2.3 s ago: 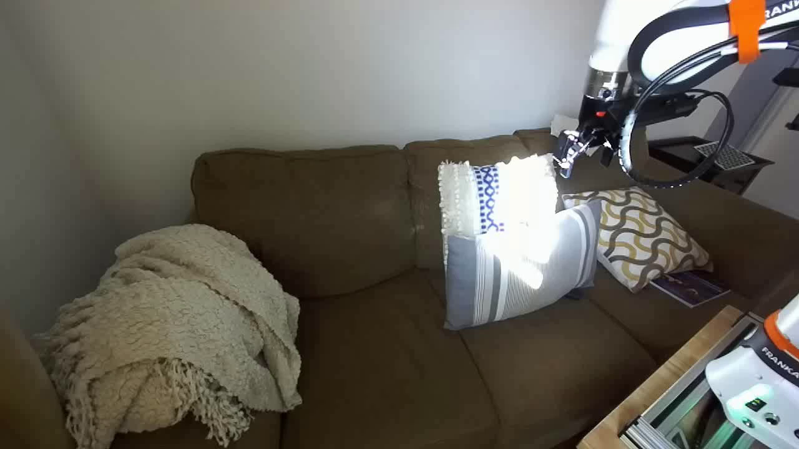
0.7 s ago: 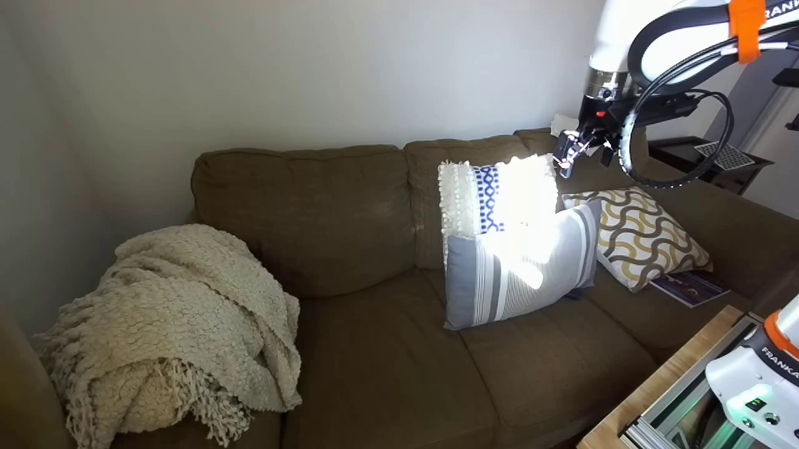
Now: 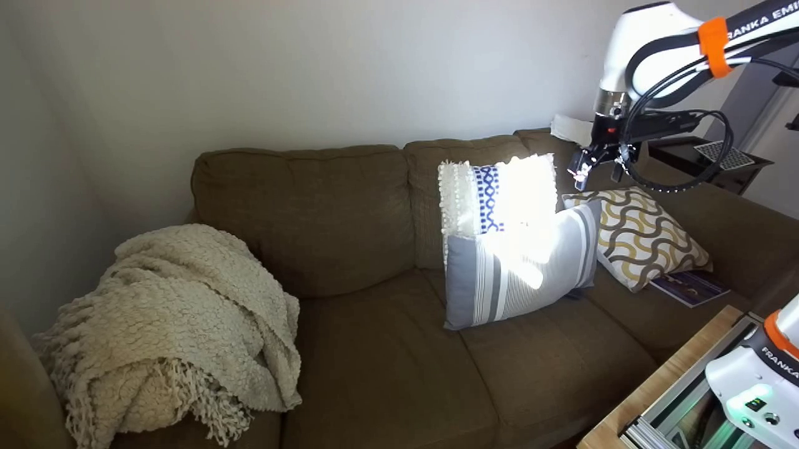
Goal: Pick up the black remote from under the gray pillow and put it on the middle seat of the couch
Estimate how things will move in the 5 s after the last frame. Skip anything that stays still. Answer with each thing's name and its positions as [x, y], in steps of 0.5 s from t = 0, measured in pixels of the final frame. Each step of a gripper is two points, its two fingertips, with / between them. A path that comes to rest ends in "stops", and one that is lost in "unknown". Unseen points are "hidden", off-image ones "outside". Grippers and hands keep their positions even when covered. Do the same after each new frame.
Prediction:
gripper: [614, 179]/[582, 187] [612, 200]/[588, 211] [621, 220]/[596, 229] [620, 223]/[596, 231] [623, 247]/[600, 253] [616, 258]/[592, 261] [617, 278]/[590, 273] [616, 288]/[588, 280] [623, 295]/[594, 282] [625, 306]/[601, 291] [614, 306]/[593, 290]

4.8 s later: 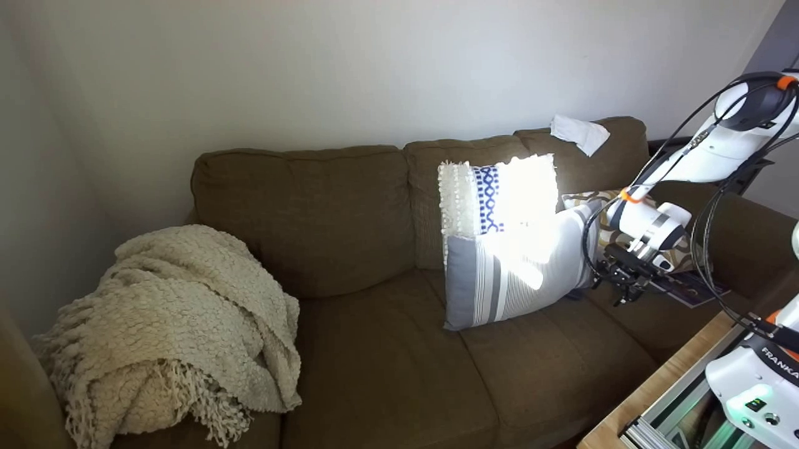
gripper: [614, 306]/[594, 291] [615, 305]/[593, 288] [610, 305]/[592, 290] [599, 305]/[586, 291] [589, 306]/[581, 292] [587, 305]/[580, 289] [583, 305]/[577, 289] [576, 302]/[573, 291] [575, 301]/[573, 292] [584, 302]/[580, 293] [589, 302]/[583, 293]

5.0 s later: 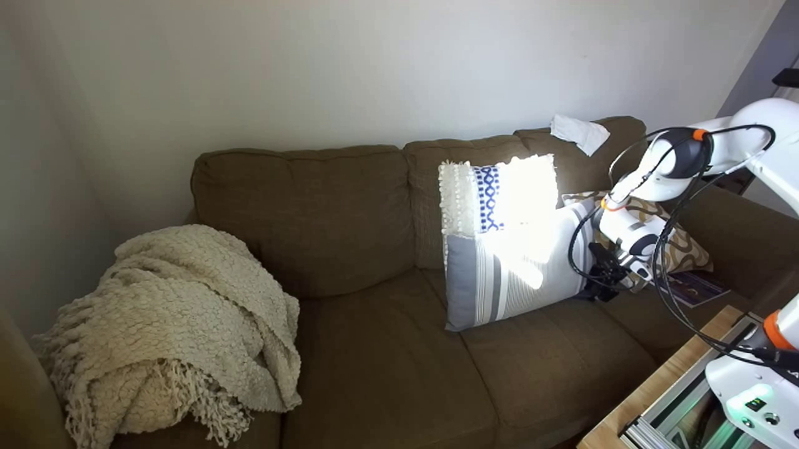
black remote: [577, 294] [578, 298] [578, 302] [578, 307] [578, 311] stops
gripper: [589, 302]/[583, 293] [594, 305]/[586, 296] [598, 309]/[588, 300] [600, 313]/[589, 305] [598, 316]/[586, 308] [594, 317]/[581, 308] [592, 317]/[580, 309] [600, 317]/[580, 304] [613, 306]/[588, 291] [627, 291]/[597, 280] [638, 279]/[606, 270]

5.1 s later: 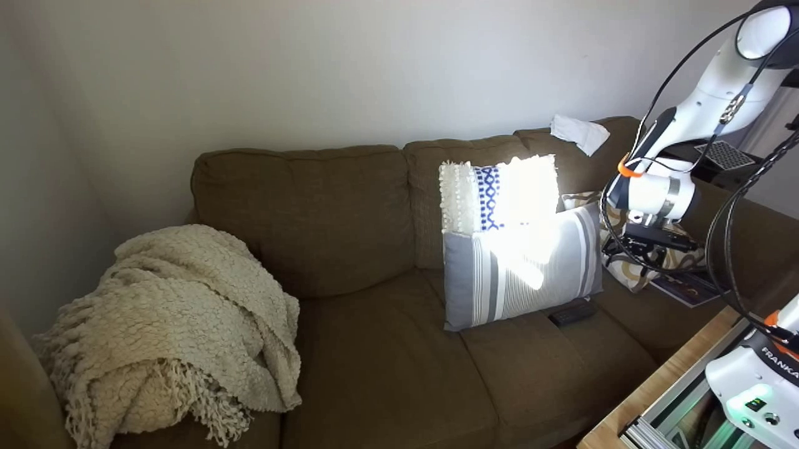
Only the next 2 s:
gripper: [639, 276]/[607, 267] [642, 260]/[610, 253] [648, 246]/[616, 243] [651, 239]/[620, 238] [654, 233]/[624, 233]

